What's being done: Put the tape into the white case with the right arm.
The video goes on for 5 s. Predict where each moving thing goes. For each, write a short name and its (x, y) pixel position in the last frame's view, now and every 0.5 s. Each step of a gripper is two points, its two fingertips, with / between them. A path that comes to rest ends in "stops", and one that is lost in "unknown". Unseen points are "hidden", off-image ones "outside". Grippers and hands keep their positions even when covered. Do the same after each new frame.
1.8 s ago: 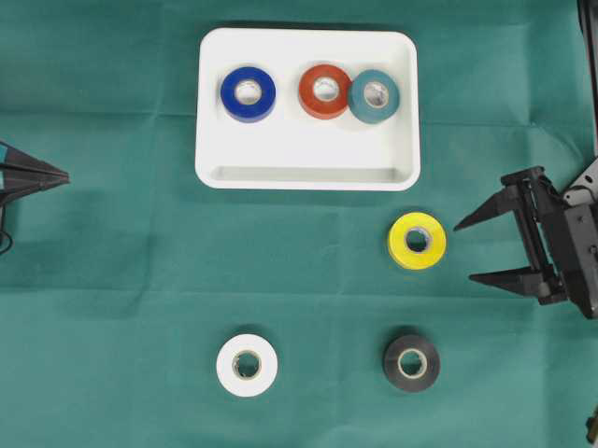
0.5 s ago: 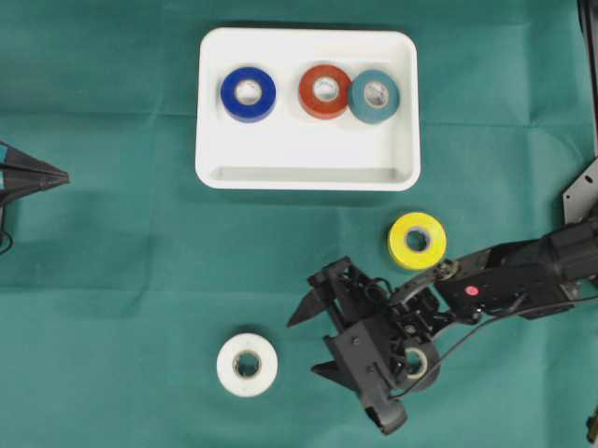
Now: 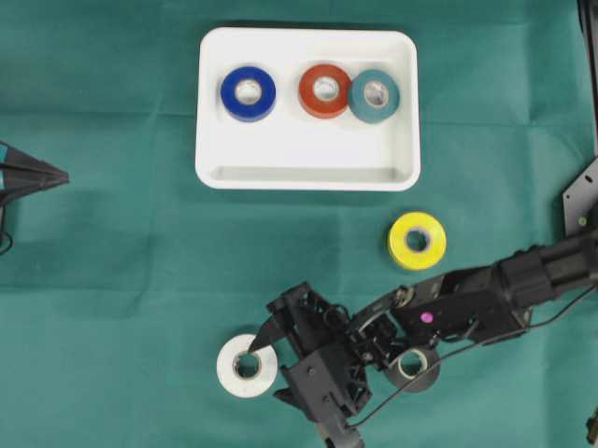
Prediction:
white tape roll: (247, 365) (247, 365) (247, 365) (246, 359) (244, 353) (241, 324) (236, 281) (235, 228) (251, 143) (254, 136) (254, 144)
robot's right gripper: (278, 390)/(260, 350) (270, 400)/(252, 361) (270, 399)/(252, 361) (261, 378)/(256, 368) (256, 372)/(253, 364) (255, 365)/(252, 357) (256, 339)/(254, 331) (245, 241)/(244, 232) (257, 155)/(258, 146) (257, 152)/(258, 144) (263, 166)/(266, 124)

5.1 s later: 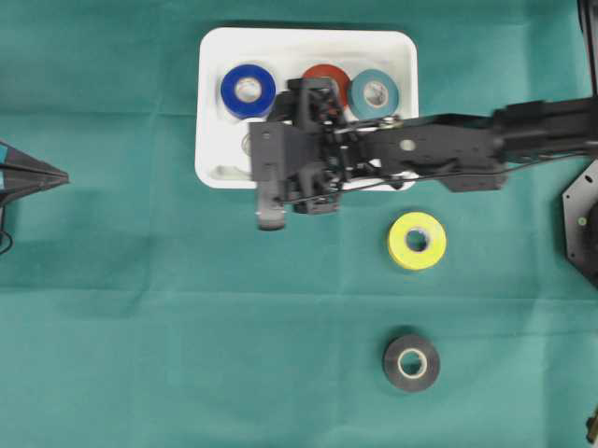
robot's right gripper: (277, 164)/(281, 121) (369, 165)/(374, 122) (443, 186)/(451, 146) (487, 191)/(493, 156) (492, 245)/(488, 209) (494, 255)/(488, 219) (463, 265)/(456, 229) (455, 267)/(447, 232) (441, 276)/(433, 242) (428, 279)/(420, 246) (428, 270)/(423, 243)

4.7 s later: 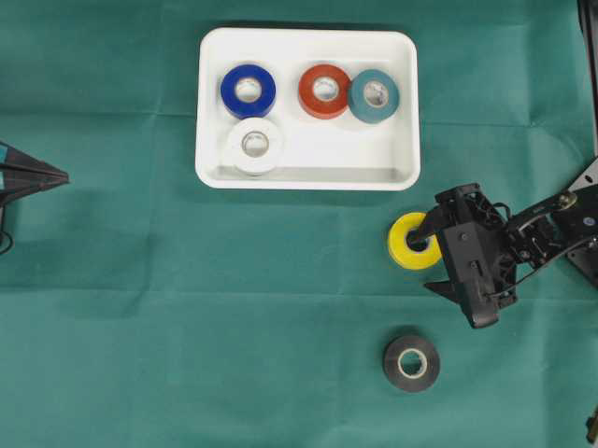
yellow tape roll: (417, 241) (406, 240) (395, 240) (384, 239) (336, 241) (322, 204) (325, 146) (327, 127) (325, 134) (323, 143) (323, 143)
robot's right gripper: (428, 279)/(421, 246) (425, 260)/(424, 252) (417, 260)/(416, 254) (394, 261)/(393, 254) (345, 265)/(344, 258) (326, 229)/(326, 222) (326, 163)/(327, 157) (326, 147)/(328, 141) (321, 167)/(333, 118) (361, 165)/(373, 118) (429, 178)/(441, 130)

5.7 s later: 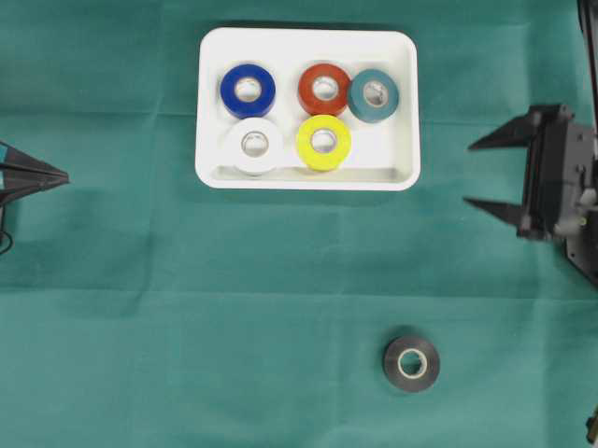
black tape roll: (411, 363) (411, 363) (411, 363) (411, 363) (411, 363) (411, 363) (411, 363) (411, 363) (406, 358) (395, 344) (385, 290)
robot's right gripper: (471, 199)/(478, 152) (496, 288)/(480, 241) (505, 306)/(487, 269) (493, 341)/(470, 306) (454, 387)/(429, 354) (446, 392)/(421, 360) (434, 388)/(418, 366) (428, 380)/(423, 374) (422, 383)/(418, 377) (413, 364)/(409, 357) (397, 316)/(394, 309)

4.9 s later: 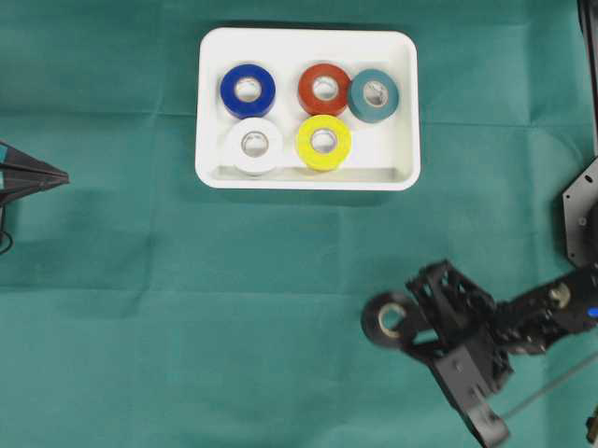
black tape roll: (391, 320) (369, 210) (378, 140) (371, 148) (367, 151) stops
robot's right gripper: (406, 341)/(403, 334) (377, 228)/(376, 221) (381, 160)/(381, 154) (383, 165)/(385, 141) (388, 177)/(393, 133) (446, 176)/(452, 131) (503, 144)/(520, 101) (504, 144)/(521, 103) (496, 201)/(498, 154) (498, 223)/(496, 176) (499, 224)/(497, 178)

